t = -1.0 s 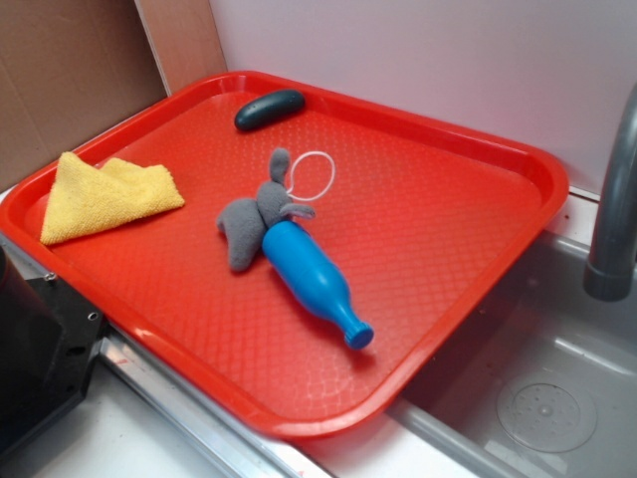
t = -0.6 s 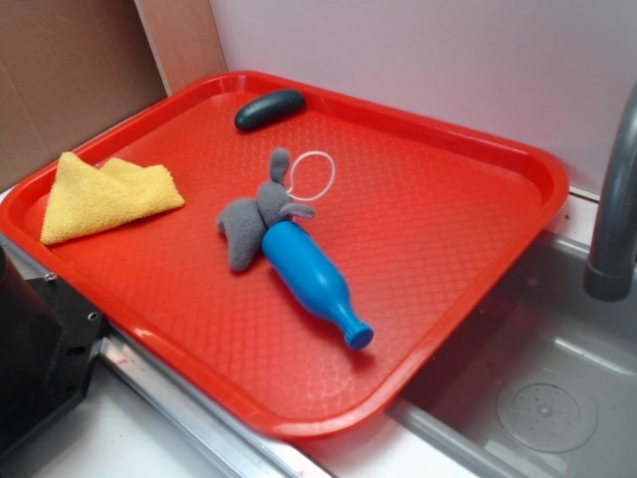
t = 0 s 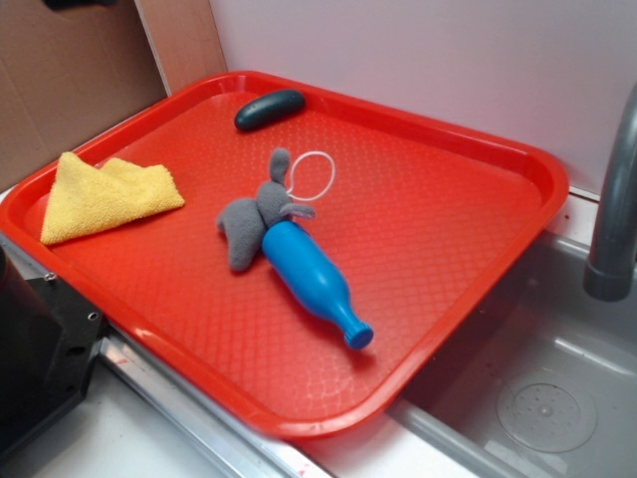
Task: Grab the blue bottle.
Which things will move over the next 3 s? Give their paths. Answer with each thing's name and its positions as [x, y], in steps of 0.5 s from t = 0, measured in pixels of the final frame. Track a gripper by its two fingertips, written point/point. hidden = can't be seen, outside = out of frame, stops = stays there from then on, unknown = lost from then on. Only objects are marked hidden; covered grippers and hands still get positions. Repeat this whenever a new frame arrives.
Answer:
blue plastic bottle: [312, 279] [312, 279] [312, 279] [313, 283] [315, 288] [268, 230] [189, 130]
robot's right gripper: [2, 28]/[100, 17] [130, 128]/[238, 91] [232, 240]/[330, 205] [276, 316]/[368, 286] [292, 338]/[370, 311] [281, 315]/[353, 294] [183, 185]/[259, 178]

